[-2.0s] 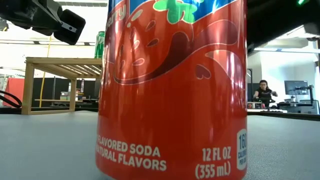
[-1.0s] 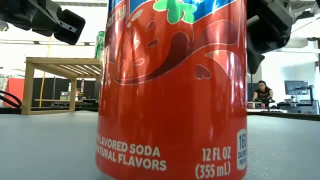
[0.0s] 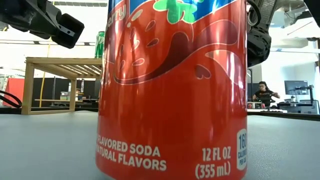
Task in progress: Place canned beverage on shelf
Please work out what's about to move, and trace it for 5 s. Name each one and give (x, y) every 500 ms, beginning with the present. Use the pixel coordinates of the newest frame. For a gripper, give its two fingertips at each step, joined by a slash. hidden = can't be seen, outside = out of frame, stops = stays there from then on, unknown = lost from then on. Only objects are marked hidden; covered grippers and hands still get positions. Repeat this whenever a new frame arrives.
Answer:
robot's left gripper: (56, 30)/(56, 30) (55, 30)/(55, 30) (56, 26)/(56, 26) (56, 27)/(56, 27) (56, 27)/(56, 27) (56, 27)/(56, 27) (56, 28)/(56, 28) (56, 30)/(56, 30) (55, 32)/(55, 32) (63, 33)/(63, 33) (63, 35)/(63, 35)
robot's right gripper: (128, 82)/(123, 87) (126, 80)/(124, 84) (134, 65)/(135, 71) (155, 66)/(154, 75) (155, 75)/(167, 80) (128, 83)/(147, 88) (110, 98)/(131, 98) (108, 99)/(128, 97) (102, 70)/(113, 71) (149, 23)/(146, 29) (151, 19)/(148, 24)

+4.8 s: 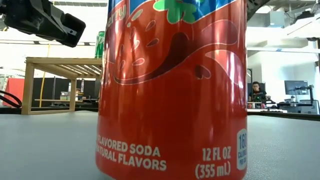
robot's left gripper: (63, 35)/(63, 35) (62, 39)/(62, 39) (62, 39)/(62, 39) (60, 42)/(60, 42) (60, 42)/(60, 42) (60, 42)/(60, 42) (60, 42)/(60, 42) (53, 43)/(53, 43) stops
robot's right gripper: (151, 19)/(147, 25) (143, 30)/(141, 35) (139, 37)/(138, 41) (139, 38)/(138, 42) (138, 40)/(138, 43) (141, 40)/(139, 43) (140, 38)/(139, 41) (138, 43)/(137, 47) (138, 45)/(137, 49) stops

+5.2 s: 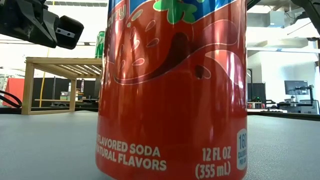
robot's left gripper: (53, 43)/(53, 43) (53, 43)/(53, 43) (52, 43)/(52, 43) (52, 43)/(52, 43) (53, 44)/(53, 44) (54, 48)/(54, 48) (52, 51)/(52, 51) (49, 51)/(49, 51) stops
robot's right gripper: (139, 45)/(137, 50) (141, 47)/(140, 52) (144, 51)/(143, 57) (160, 42)/(159, 49) (161, 8)/(164, 16) (143, 26)/(152, 33) (140, 29)/(149, 35) (138, 28)/(147, 35) (138, 32)/(147, 38) (139, 33)/(147, 38) (141, 34)/(147, 38)

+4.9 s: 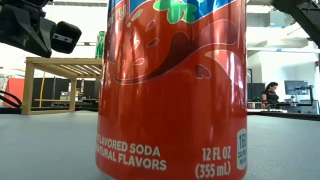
robot's left gripper: (48, 53)/(48, 53) (48, 53)/(48, 53) (48, 53)/(48, 53) (48, 53)/(48, 53) (48, 53)/(48, 53) (48, 53)/(48, 53) (48, 53)/(48, 53) (48, 54)/(48, 54) (47, 55)/(47, 55) (46, 56)/(46, 56) (50, 33)/(50, 33)
robot's right gripper: (140, 34)/(147, 38) (141, 34)/(147, 38) (143, 32)/(149, 37) (143, 33)/(150, 38) (142, 32)/(149, 37) (141, 31)/(147, 37) (142, 32)/(149, 38) (142, 31)/(149, 36) (143, 17)/(150, 24) outside outside

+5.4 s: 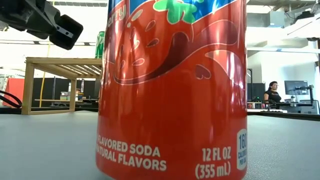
red strawberry Fanta can: (173, 83) (173, 83) (172, 84) (171, 84) (168, 84) (120, 70) (95, 67) (106, 85) (108, 90) (106, 89) (105, 89)
robot's left gripper: (52, 29)/(52, 29) (52, 29)/(52, 29) (52, 30)/(52, 30) (56, 29)/(56, 29) (56, 29)/(56, 29) (55, 29)/(55, 29) (41, 49)/(41, 49) (48, 57)/(48, 57) (48, 54)/(48, 54) (59, 56)/(46, 51) (63, 61)/(37, 52)
robot's right gripper: outside outside outside outside/(151, 23) outside/(142, 2) outside/(102, 2) (90, 32)/(98, 43) (99, 55)/(106, 63) (98, 60)/(106, 69) (97, 56)/(104, 66) (96, 53)/(102, 64)

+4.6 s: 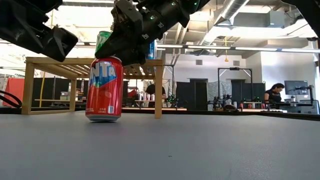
red strawberry Fanta can: (105, 89) (104, 88) (104, 87) (105, 89) (105, 89) (105, 89) (105, 89) (107, 89) (117, 86) (122, 84) (122, 84)
robot's left gripper: (62, 57)/(43, 50) (63, 61)/(37, 52) (62, 63)/(36, 55) (62, 66)/(37, 58) (76, 78)/(62, 79) (85, 87)/(73, 86) (87, 79)/(74, 74) (96, 73)/(84, 68) (110, 73)/(95, 68) (101, 60)/(76, 49) (105, 68)/(87, 62)
robot's right gripper: (96, 55)/(103, 65) (96, 53)/(101, 63) (96, 52)/(99, 61) (94, 31)/(98, 45) (136, 20)/(132, 33) (155, 31)/(149, 42) (147, 27)/(142, 39) (146, 26)/(141, 39) (145, 25)/(141, 38) (146, 18)/(143, 34) outside/(157, 11)

